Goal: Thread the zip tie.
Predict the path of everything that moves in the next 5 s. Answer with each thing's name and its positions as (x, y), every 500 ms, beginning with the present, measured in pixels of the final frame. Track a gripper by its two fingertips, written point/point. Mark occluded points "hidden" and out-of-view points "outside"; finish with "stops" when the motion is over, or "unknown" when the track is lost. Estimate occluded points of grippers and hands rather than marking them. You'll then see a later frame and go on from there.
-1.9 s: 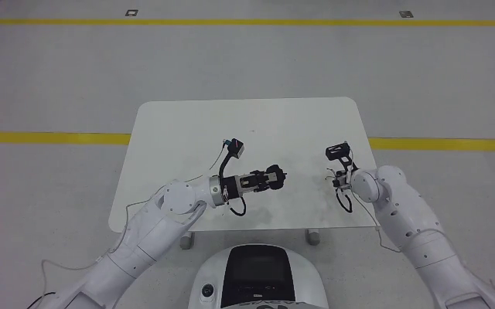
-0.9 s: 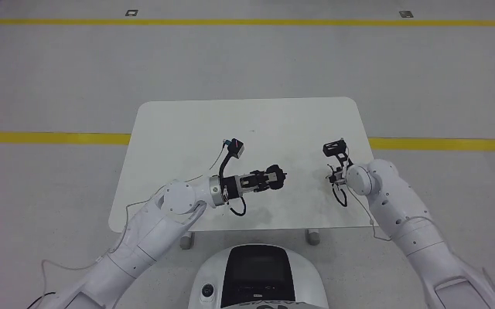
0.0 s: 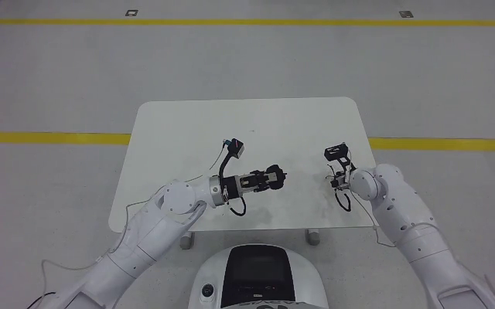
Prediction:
black zip tie: (339, 180) (339, 180) (339, 180) (340, 179) (341, 176) (342, 173) (323, 154) (311, 148) (306, 148) (295, 153) (292, 153)
robot's right gripper: (331, 181)/(336, 180) (331, 181)/(334, 180) (331, 181)/(334, 180) (333, 180)/(334, 180) (344, 179)/(344, 179) (339, 176)/(339, 176) (319, 159)/(319, 159) (306, 155)/(306, 154) (302, 154)/(302, 154) (289, 161)/(289, 160) (287, 159)/(288, 158)

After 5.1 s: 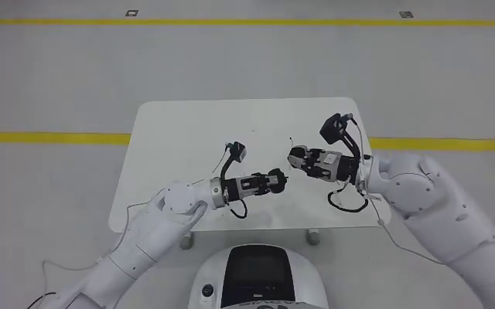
black zip tie: (292, 153) (293, 157) (290, 158) (287, 160) (287, 162) (289, 164) (288, 167) stops
robot's right gripper: (286, 159)/(286, 159) (288, 164)/(288, 163) (286, 163)/(286, 162) (282, 165)/(282, 165) (281, 168)/(281, 168) (285, 169)/(285, 168) (282, 173)/(282, 173) stops

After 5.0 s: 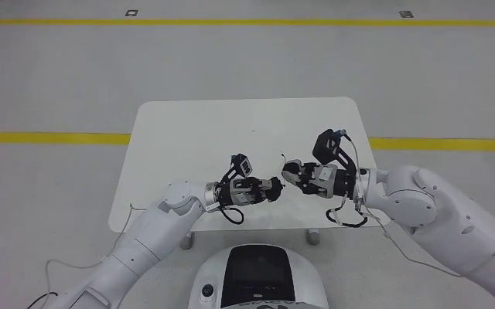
black zip tie: (285, 169) (285, 171) (284, 175) (285, 177) (286, 179) (285, 177) (281, 173) (276, 170) (281, 172) (288, 172) (290, 171)
black zip tie: (278, 186) (278, 186) (278, 186) (278, 186) (278, 186) (277, 184) (275, 180) (270, 179) (275, 181) (281, 178) (283, 175)
robot's left gripper: (282, 186)/(282, 186) (282, 186)/(282, 186) (282, 186)/(282, 186) (282, 186)/(282, 186) (282, 186)/(282, 186) (282, 186)/(282, 186) (276, 179)/(276, 179) (274, 178)/(273, 178) (278, 180)/(278, 180) (284, 178)/(284, 178) (287, 175)/(286, 175)
robot's right gripper: (280, 175)/(280, 174) (281, 176)/(281, 175) (280, 181)/(280, 180) (282, 181)/(282, 181) (282, 182)/(283, 181) (286, 197)/(303, 162) (285, 192)/(302, 160) (297, 169)/(302, 162) (301, 164)/(298, 168) (321, 156)/(297, 176) (323, 159)/(292, 183)

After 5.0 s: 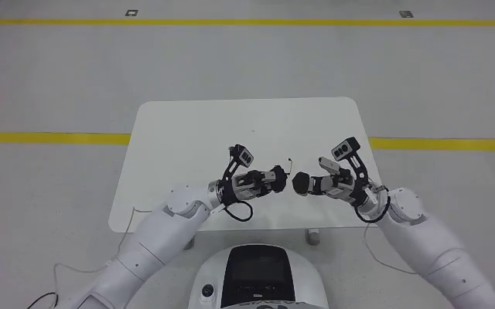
robot's right gripper: (323, 159)/(292, 183) (339, 150)/(292, 181) (332, 152)/(287, 183) (332, 155)/(284, 185) (337, 153)/(285, 183) (318, 158)/(295, 172) (308, 162)/(296, 170) (300, 167)/(299, 167) (301, 167)/(300, 167) stops

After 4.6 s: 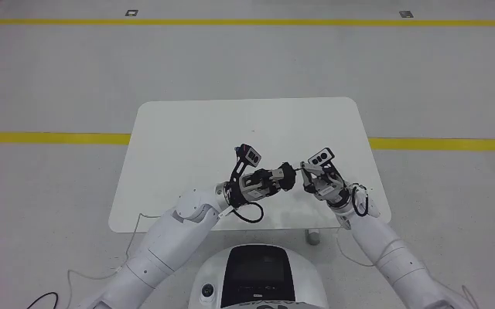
black zip tie: (298, 168) (299, 168) (302, 166) (304, 166) (305, 165) (306, 165) (307, 165) (307, 164) (308, 164) (308, 165) (301, 166)
robot's right gripper: (302, 165)/(302, 166) (304, 164)/(304, 164) (309, 161)/(308, 162) (312, 160)/(311, 160) (313, 159)/(313, 159) (313, 159)/(312, 159) (315, 158)/(315, 158) (316, 158)/(316, 158) (317, 158)/(317, 158) (318, 159)/(317, 159) (299, 170)/(299, 170)

